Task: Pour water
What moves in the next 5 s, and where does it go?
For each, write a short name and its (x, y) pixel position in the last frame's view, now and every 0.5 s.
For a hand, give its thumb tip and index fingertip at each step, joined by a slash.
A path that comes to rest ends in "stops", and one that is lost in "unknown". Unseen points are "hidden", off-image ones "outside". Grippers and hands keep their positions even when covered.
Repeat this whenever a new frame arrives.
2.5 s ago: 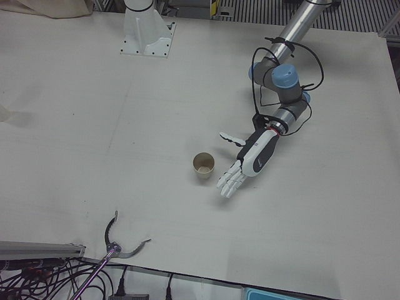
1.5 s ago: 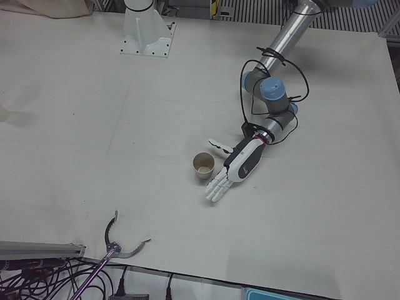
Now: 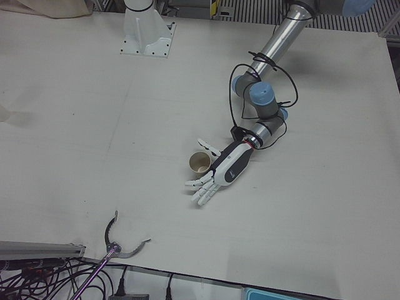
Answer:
beige cup: (201, 164) (202, 165) (203, 165) (204, 163) (202, 163) (199, 162) (197, 160) (195, 155) (193, 151) stops
right robot hand: (198, 139)/(185, 184) (197, 143)/(187, 182) (197, 147)/(189, 180) (201, 150)/(196, 175) (200, 150)/(195, 173) (197, 148)/(192, 172) (194, 146)/(190, 170) (192, 140)/(188, 167) (190, 135)/(185, 163) stops

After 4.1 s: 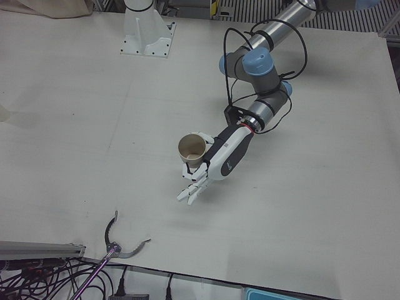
beige cup: (193, 150) (194, 150) (194, 150) (195, 151) (196, 152) (196, 153) (197, 153) (200, 153) (206, 153) (210, 153) (211, 154)
right robot hand: (190, 134)/(185, 163) (191, 134)/(186, 163) (191, 134)/(186, 163) (192, 134)/(187, 163) (192, 135)/(188, 164) (193, 136)/(189, 166) (193, 136)/(190, 166) (197, 135)/(193, 166) (203, 135)/(199, 166) (207, 135)/(203, 166) (207, 135)/(204, 167)

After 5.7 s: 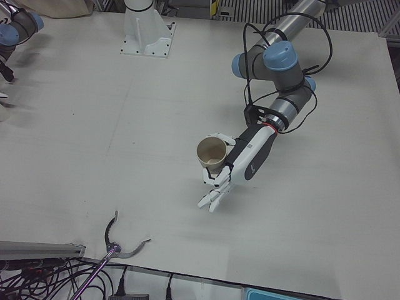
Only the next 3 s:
beige cup: (212, 154) (213, 155) (214, 156) (199, 152) (182, 147) (132, 129) (84, 111)
right robot hand: (208, 136)/(205, 167) (209, 137)/(206, 168) (210, 137)/(207, 169) (196, 133)/(191, 165) (180, 128)/(172, 160) (132, 112)/(119, 141) (88, 97)/(69, 123)

